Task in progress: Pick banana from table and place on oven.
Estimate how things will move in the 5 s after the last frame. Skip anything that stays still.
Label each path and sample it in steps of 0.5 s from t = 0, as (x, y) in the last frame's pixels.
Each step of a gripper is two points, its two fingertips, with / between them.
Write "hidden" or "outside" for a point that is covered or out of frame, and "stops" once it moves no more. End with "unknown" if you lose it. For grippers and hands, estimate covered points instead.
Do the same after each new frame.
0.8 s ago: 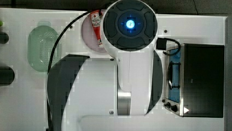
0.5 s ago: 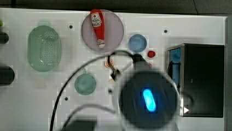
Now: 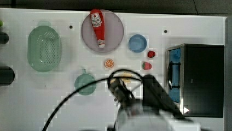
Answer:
gripper: (140, 111)/(121, 86) (133, 85)/(121, 68) (127, 89)/(117, 75) (127, 81)/(117, 68) (122, 91)/(113, 80) (118, 84)/(114, 79) (118, 78)/(114, 74) (123, 78)/(119, 72) (140, 71)/(135, 62) (192, 76)/(187, 69) (212, 92)/(207, 87)

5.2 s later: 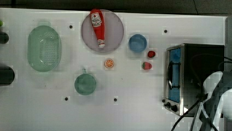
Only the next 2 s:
gripper: (219, 94)/(212, 88) (224, 88)/(208, 76) (225, 88)/(205, 76) (220, 102)/(196, 82) (170, 86)/(151, 62)

